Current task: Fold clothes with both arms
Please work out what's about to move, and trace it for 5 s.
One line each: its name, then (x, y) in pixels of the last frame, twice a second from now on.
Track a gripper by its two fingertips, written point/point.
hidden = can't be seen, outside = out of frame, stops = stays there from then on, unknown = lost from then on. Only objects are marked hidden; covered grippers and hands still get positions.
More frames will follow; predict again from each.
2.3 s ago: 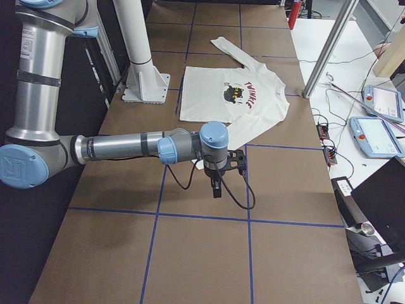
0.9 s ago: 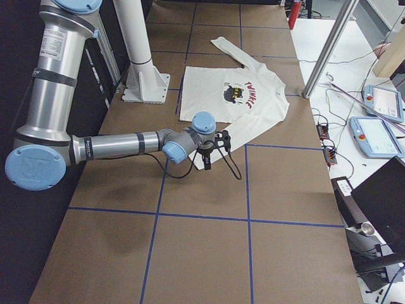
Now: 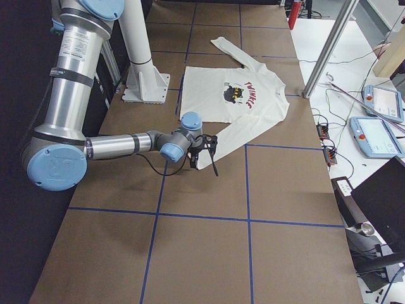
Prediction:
robot's left gripper: outside outside outside outside outside outside outside outside outside outside (228, 12)/(225, 16)
robot's right gripper: (198, 152)/(196, 166) (201, 157)/(196, 169) (202, 162)/(197, 172) (201, 164)/(198, 171) (200, 165)/(200, 166) (216, 131)/(216, 131) (240, 78)/(240, 78) (239, 59)/(239, 59) (236, 59)/(236, 61) (243, 51)/(240, 58) (245, 64)/(240, 77)

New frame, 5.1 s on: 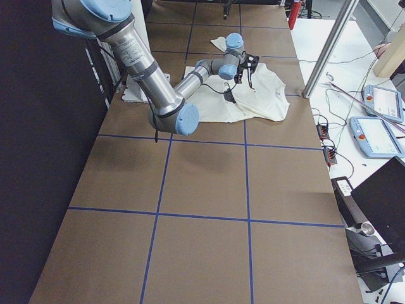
robot's left gripper: (226, 18)/(224, 22) (223, 31)/(222, 35) (222, 36)/(221, 40) (221, 39)/(221, 40) (223, 38)/(223, 38) (238, 37)/(238, 37) (246, 67)/(246, 67) (242, 101)/(242, 101) (243, 106)/(243, 106) (239, 103)/(243, 104) (232, 84)/(234, 85)
robot's right gripper: (246, 71)/(241, 84) (248, 86)/(241, 100) (246, 88)/(240, 101) (244, 88)/(238, 101) (244, 87)/(237, 100) (244, 88)/(237, 103) (242, 96)/(235, 111) (241, 99)/(234, 114) (239, 102)/(231, 117) (236, 104)/(228, 119) (216, 106)/(210, 120)

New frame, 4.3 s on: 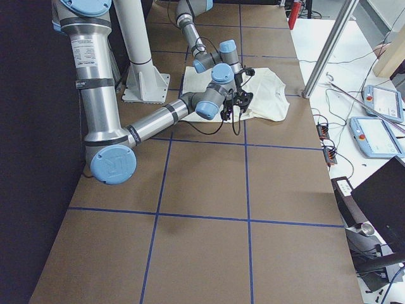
robot's left gripper: (241, 107)/(242, 108) (236, 94)/(239, 95) (227, 74)/(228, 75) (227, 69)/(229, 70) (226, 69)/(229, 71) (226, 69)/(229, 70) (222, 67)/(224, 68) (194, 62)/(197, 66) (182, 65)/(186, 70) (183, 67)/(186, 71) (184, 68)/(186, 71)
robot's right gripper: (237, 103)/(229, 118) (227, 105)/(220, 120) (201, 105)/(196, 118) (185, 107)/(178, 118) (183, 114)/(177, 123) (183, 118)/(181, 121) (183, 118)/(183, 118) (184, 115)/(184, 115) stops

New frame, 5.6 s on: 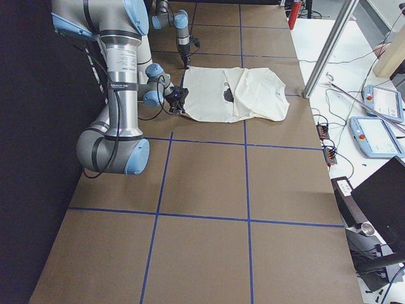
cream long-sleeve shirt: (233, 94) (233, 94) (229, 92) (229, 91) (237, 92) (245, 93) stops
robot's left gripper: (186, 68)/(187, 70) (187, 68)/(187, 69) (185, 63)/(185, 63) (179, 50)/(179, 50) (200, 50)/(200, 50) (231, 53)/(231, 53) (248, 59)/(248, 59) (251, 62)/(251, 62) (251, 62)/(252, 63) (252, 60)/(254, 62) (251, 57)/(253, 59)
robot's right gripper: (184, 112)/(184, 113) (185, 112)/(185, 113) (182, 109)/(182, 110) (175, 100)/(175, 100) (197, 99)/(197, 100) (235, 109)/(235, 109) (263, 112)/(263, 112) (268, 115)/(268, 115) (266, 115)/(266, 116) (265, 108)/(262, 112) (244, 106)/(236, 118)

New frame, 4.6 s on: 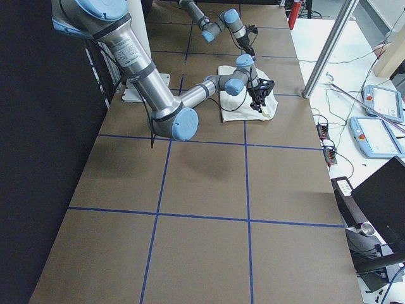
cream long-sleeve shirt: (247, 93) (247, 93) (247, 93) (246, 93) (245, 93) (228, 97) (211, 102) (194, 106) stops
robot's left gripper: (252, 60)/(254, 62) (251, 57)/(253, 59) (251, 56)/(253, 57) (251, 55)/(253, 57) (251, 55)/(253, 57) (250, 56)/(252, 57) (243, 57)/(244, 57) (217, 61)/(219, 61) (195, 73)/(199, 75) (192, 78)/(196, 81) (194, 80)/(198, 82)
robot's right gripper: (263, 107)/(260, 113) (241, 107)/(234, 119) (233, 111)/(224, 121) (226, 116)/(221, 120) (215, 111)/(215, 111) (176, 103)/(176, 103) (151, 103)/(150, 105) (180, 100)/(172, 110) (207, 103)/(198, 115) (211, 106)/(201, 118) (211, 107)/(202, 119)

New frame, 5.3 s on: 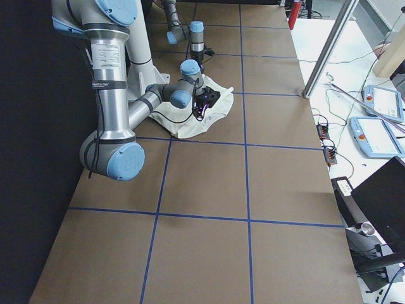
cream long-sleeve shirt: (192, 106) (207, 99) (217, 96) (224, 95) (230, 94) stops
robot's left gripper: (197, 80)/(199, 81) (214, 75)/(215, 75) (249, 75)/(249, 75) (256, 74)/(257, 75) (243, 59)/(248, 60) (239, 54)/(244, 55) (237, 54)/(241, 54) (237, 53)/(241, 54) (236, 50)/(240, 50) (234, 46)/(238, 46) (233, 46)/(238, 46)
robot's right gripper: (212, 106)/(202, 118) (216, 98)/(207, 111) (218, 87)/(210, 100) (220, 83)/(212, 96) (217, 86)/(211, 97) (207, 90)/(206, 99) (202, 94)/(202, 103) (199, 101)/(200, 108) (196, 106)/(199, 113) (199, 95)/(196, 104) (201, 93)/(194, 101)

